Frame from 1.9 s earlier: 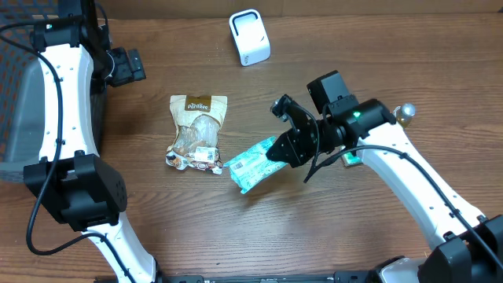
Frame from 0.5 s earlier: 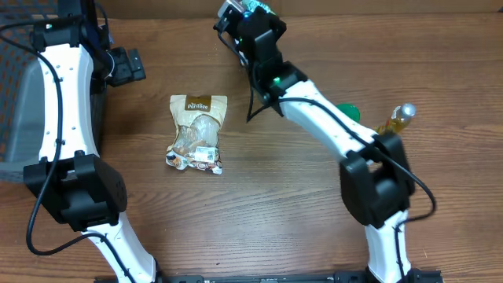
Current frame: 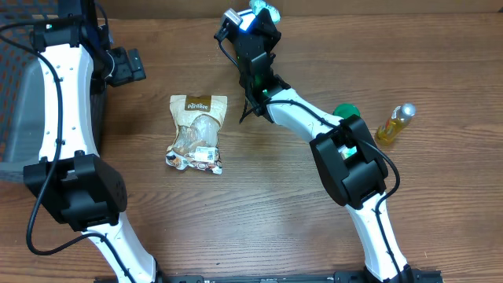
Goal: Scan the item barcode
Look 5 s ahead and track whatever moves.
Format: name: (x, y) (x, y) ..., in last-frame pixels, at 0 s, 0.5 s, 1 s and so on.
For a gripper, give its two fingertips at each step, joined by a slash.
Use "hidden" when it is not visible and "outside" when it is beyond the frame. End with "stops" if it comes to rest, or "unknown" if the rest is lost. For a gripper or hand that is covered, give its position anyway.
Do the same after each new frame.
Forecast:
teal wipes packet: (263, 12) (259, 21) (266, 24) hidden (312, 178) (313, 178) (313, 178) (315, 178) (329, 181) (347, 180) (347, 180)
robot's right gripper: (266, 15)/(266, 15) (261, 24)/(261, 24) (271, 23)/(271, 23) (309, 84)/(309, 84) (318, 165)/(319, 164) (299, 144)/(318, 142) (274, 154)/(283, 153) (281, 168)/(288, 168) (307, 179)/(315, 178) (299, 148)/(310, 148) (239, 127)/(256, 125)

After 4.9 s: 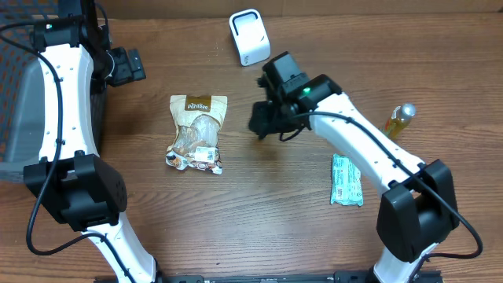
beige snack pouch with clear window: (196, 134) (196, 134) (196, 134) (196, 134) (196, 134) (218, 134) (239, 142) stops
robot's right gripper: (250, 127)/(264, 126) (211, 125)/(231, 119) (201, 119)/(218, 113) (200, 121)/(200, 121) (185, 129)/(185, 129) (213, 134)/(213, 134) (235, 148)/(237, 148) (253, 124)/(277, 118) (257, 125)/(282, 118) stops

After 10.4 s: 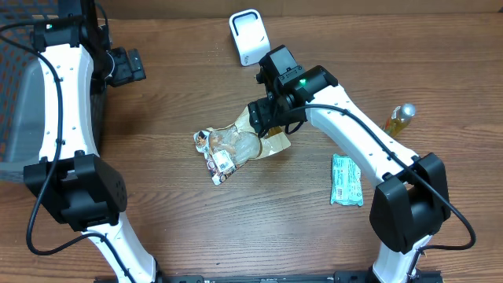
beige snack pouch with clear window: (241, 142) (241, 142) (241, 142) (241, 142) (241, 142) (242, 142) (238, 144) (233, 143) (232, 130) (225, 50) hidden
robot's left gripper: (103, 89)/(142, 76) (103, 89)/(142, 76) (108, 85)/(146, 72) (179, 91)/(179, 91) (220, 124)/(220, 124) (217, 146)/(218, 146) (217, 146)/(217, 146) (215, 145)/(215, 145) (185, 85)/(188, 84) (140, 81)/(176, 68) (139, 81)/(176, 69)
robot's right gripper: (254, 124)/(283, 116) (259, 118)/(290, 112) (275, 113)/(305, 111) (274, 114)/(305, 110) (267, 119)/(295, 115) (259, 123)/(284, 121) (239, 137)/(259, 136) (236, 145)/(242, 144) (239, 140)/(240, 140) (240, 56)/(240, 56) outside

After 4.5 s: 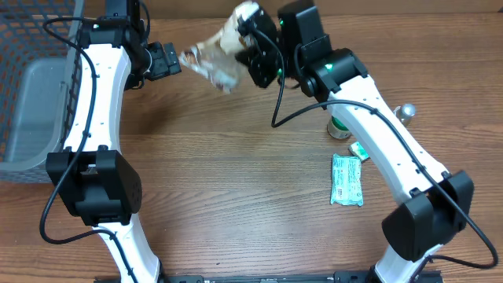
beige snack pouch with clear window: (225, 50) hidden hidden (242, 6) (235, 16) (233, 14) (243, 61) (261, 136) (266, 152) (261, 155) (261, 155)
robot's right gripper: (240, 56)/(240, 56) outside outside (251, 17)/(251, 17) (244, 33)/(244, 33) (241, 29)/(241, 29) (259, 44)/(259, 44) (272, 139)/(272, 139) (268, 149)/(294, 139) (267, 116)/(303, 108) (233, 131)/(234, 131)

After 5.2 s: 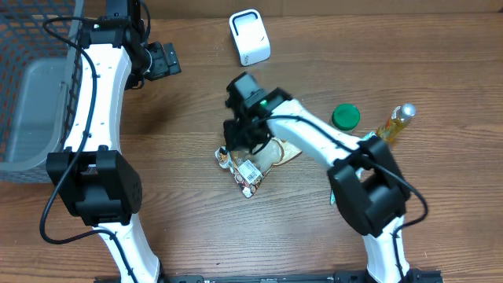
beige snack pouch with clear window: (261, 155) (295, 161) (301, 161) stops
robot's left gripper: (139, 81)/(175, 69) (139, 81)/(175, 69) (139, 81)/(175, 69) (139, 81)/(175, 69) (139, 81)/(175, 69) (109, 54)/(154, 40) (77, 83)/(131, 66) (93, 129)/(143, 113) (90, 57)/(141, 50) (100, 82)/(150, 83) (105, 111)/(154, 113)
robot's right gripper: (231, 149)/(232, 149) (262, 155)/(265, 155) (248, 96)/(282, 96) (258, 90)/(293, 92) stops

